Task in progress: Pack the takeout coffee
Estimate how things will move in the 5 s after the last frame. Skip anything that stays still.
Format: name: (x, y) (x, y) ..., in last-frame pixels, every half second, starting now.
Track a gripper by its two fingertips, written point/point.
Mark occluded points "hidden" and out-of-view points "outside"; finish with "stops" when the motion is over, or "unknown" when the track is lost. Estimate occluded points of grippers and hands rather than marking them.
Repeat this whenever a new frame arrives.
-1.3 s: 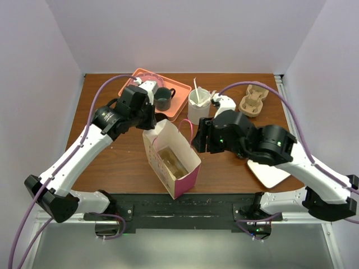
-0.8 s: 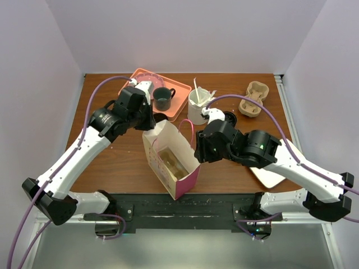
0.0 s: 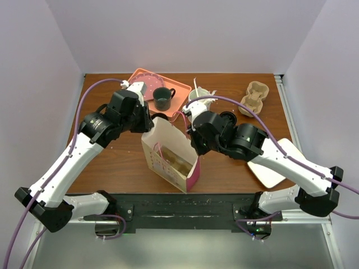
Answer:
paper bag with pink handles: (171, 155) (170, 151) (169, 147) (168, 144) (168, 147) (168, 148) (166, 148) (172, 152) (173, 155) stops
brown pulp cup carrier: (172, 163) (172, 159) (171, 156) (171, 153) (169, 155) hidden (169, 153) (173, 158) (174, 160) stops
robot's left gripper: (148, 124)/(153, 124) (143, 119)/(155, 122) (143, 114)/(152, 116) (141, 115)/(150, 117) (151, 120)/(151, 120) (151, 119)/(151, 119) (148, 128)/(148, 128) (148, 134)/(148, 134) (146, 139)/(146, 139) stops
robot's right gripper: (192, 143)/(192, 143) (191, 133)/(191, 133) (191, 130)/(191, 130) (191, 128)/(191, 128) (191, 128)/(194, 124) (197, 105)/(214, 102) (232, 124)/(251, 125) (240, 135)/(259, 138) (238, 138)/(258, 142) (239, 138)/(257, 143) (238, 139)/(254, 144)

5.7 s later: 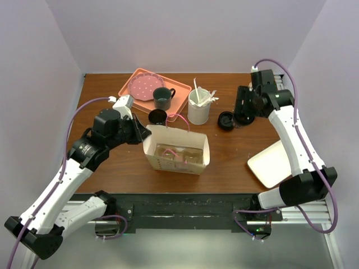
paper bag with pink handles: (177, 150) (176, 146) (177, 146) (177, 149) (176, 153) (173, 155) (174, 150) (175, 153) (178, 156) stops
black coffee cup with lid: (242, 118) (214, 102) (203, 121) (192, 137) (182, 154) (181, 160) hidden hidden hidden hidden (190, 151)
black coffee cup without lid: (158, 119) (158, 119) (158, 119) (158, 119) (158, 119) (155, 119) (148, 118) (139, 125) (139, 137) (140, 149) (143, 161)
robot's left gripper: (150, 132)/(150, 132) (149, 130)/(149, 130) (151, 127)/(151, 127) (153, 128)/(154, 128) (150, 137)/(156, 138) (151, 139)/(155, 140) (152, 128)/(152, 128) (153, 144)/(154, 145) (151, 148)/(156, 151) (154, 152)/(158, 155) (158, 154)/(158, 154)
robot's right gripper: (236, 112)/(252, 114) (218, 95)/(233, 91) (206, 120)/(216, 111) (193, 140)/(202, 127) (182, 160)/(190, 143) (182, 167)/(188, 149) (175, 150)/(182, 133) (180, 161)/(185, 144) (186, 166)/(191, 149) (190, 169)/(194, 152) (188, 165)/(192, 148)

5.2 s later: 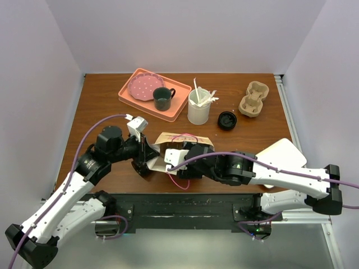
paper bag with pink handles: (181, 154) (182, 154) (183, 152) (184, 150) (184, 150) (185, 151) (186, 152) (188, 153) (189, 154) stops
robot's left gripper: (159, 153)/(159, 153) (158, 152)/(162, 155) (157, 151)/(157, 151) (160, 150)/(160, 150) (160, 151)/(160, 151) (160, 152)/(160, 152) (161, 152)/(163, 154) (164, 156)/(164, 156) (165, 159)/(166, 159) (165, 152)/(168, 157) (168, 151)/(169, 151)
robot's right gripper: (188, 165)/(191, 148) (188, 162)/(191, 144) (188, 162)/(191, 145) (188, 158)/(190, 142) (188, 157)/(189, 141) (192, 151)/(193, 135) (198, 156)/(197, 141) (198, 154)/(198, 140) (198, 156)/(198, 141) (198, 159)/(198, 144) (193, 153)/(195, 138)

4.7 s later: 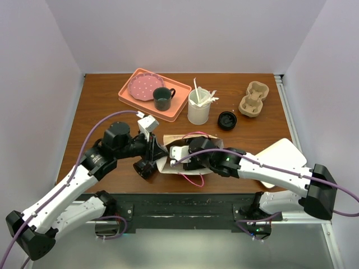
robot's right gripper: (196, 156)/(197, 141) (191, 156)/(192, 140) (192, 166)/(192, 149) (190, 160)/(191, 145) (196, 160)/(197, 145) (198, 160)/(199, 145) (199, 159)/(201, 144) (197, 155)/(199, 139) (201, 154)/(202, 139) (203, 155)/(206, 139) (203, 153)/(205, 138)

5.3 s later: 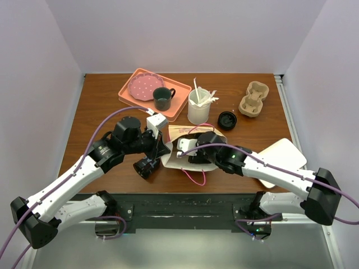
brown pulp cup carrier: (194, 145) hidden hidden hidden hidden hidden hidden (195, 144) (197, 147) (198, 150) (198, 153)
robot's left gripper: (170, 150)/(170, 150) (170, 152)/(170, 152) (170, 152)/(170, 152) (170, 151)/(170, 151) (169, 151)/(169, 151) (168, 151)/(168, 151) (170, 150)/(170, 150) (172, 148)/(172, 148) (174, 149)/(174, 149) (176, 147)/(177, 148) (176, 143)/(180, 145)
robot's right gripper: (201, 151)/(204, 136) (197, 148)/(200, 133) (195, 146)/(199, 132) (195, 146)/(199, 132) (192, 145)/(196, 131) (191, 143)/(195, 129) (195, 144)/(199, 130) (201, 148)/(207, 132) (204, 151)/(210, 133) (205, 152)/(211, 134) (202, 149)/(209, 130)

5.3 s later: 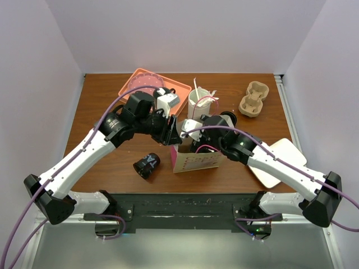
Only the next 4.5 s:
black coffee cup without lid: (146, 166) (146, 166) (146, 166) (146, 166) (146, 166) (147, 166) (140, 154) (140, 146) (142, 142) (143, 138)
robot's left gripper: (176, 137)/(182, 141) (169, 129)/(182, 136) (153, 120)/(170, 125) (133, 135)/(149, 134) (134, 163)/(147, 157) (137, 172)/(147, 163) (144, 156)/(145, 155) (143, 134)/(143, 134) (147, 137)/(147, 137) (149, 134)/(155, 134)
robot's right gripper: (201, 145)/(209, 126) (200, 138)/(210, 120) (202, 130)/(217, 112) (208, 113)/(229, 99) (214, 98)/(239, 89) (229, 97)/(257, 88) (230, 99)/(257, 88) (221, 104)/(247, 95) (220, 100)/(246, 93) (218, 98)/(243, 91)

